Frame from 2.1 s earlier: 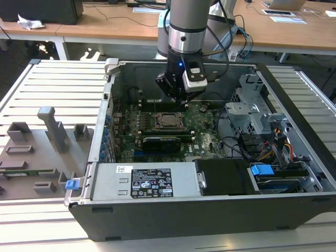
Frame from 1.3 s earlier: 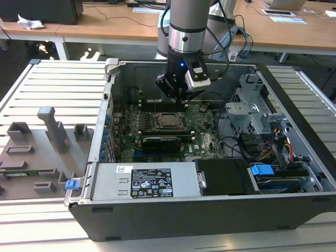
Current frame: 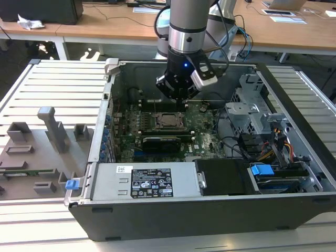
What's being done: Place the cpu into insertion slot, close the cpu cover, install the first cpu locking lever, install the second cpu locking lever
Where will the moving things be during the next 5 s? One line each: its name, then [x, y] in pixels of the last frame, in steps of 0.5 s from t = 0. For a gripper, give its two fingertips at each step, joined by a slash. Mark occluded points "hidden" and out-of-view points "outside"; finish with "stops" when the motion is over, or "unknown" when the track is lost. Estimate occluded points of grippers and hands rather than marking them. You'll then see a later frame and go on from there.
gripper: [178, 109]/[178, 109] [178, 109]/[178, 109] [178, 109]/[178, 110] [178, 110]/[178, 110] [176, 110]/[176, 110] [174, 110]/[173, 110] [171, 110]/[170, 110] [168, 110]/[167, 110] [166, 110]/[166, 110] [164, 110]/[163, 110] [159, 110]/[159, 110]

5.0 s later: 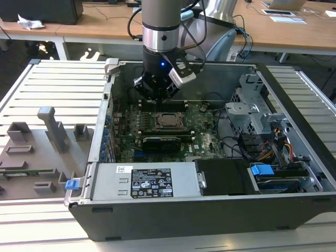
metal CPU locking lever: [155, 107] [155, 107] [155, 107] [155, 107] [155, 107] [155, 107] [155, 107] [155, 107] [157, 107] [160, 107] [163, 108]
gripper: [159, 110]/[159, 110] [157, 110]/[157, 110] [154, 110]/[154, 110] [151, 110]/[151, 111] [150, 110]/[150, 110] [149, 107]/[149, 107] [149, 103]/[149, 103] [149, 100]/[149, 100] [152, 99]/[152, 99] [154, 99]/[154, 99] [158, 99]/[158, 99]

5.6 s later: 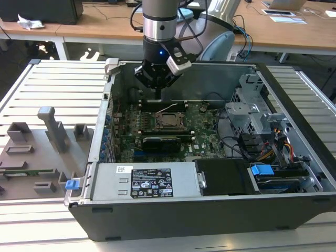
gripper: [158, 99]/[158, 99] [158, 99]/[158, 99] [158, 99]/[158, 99] [158, 100]/[158, 100] [158, 101]/[157, 101] [158, 103]/[158, 103] [159, 104]/[159, 104] stops

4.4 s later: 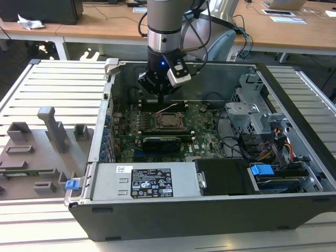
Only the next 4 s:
gripper: [161, 104]/[161, 104] [161, 105]/[161, 105] [161, 107]/[161, 107] [162, 107]/[162, 107] [165, 108]/[165, 108] [168, 109]/[168, 109] [170, 110]/[169, 110] [171, 111]/[171, 111] [172, 112]/[171, 112]

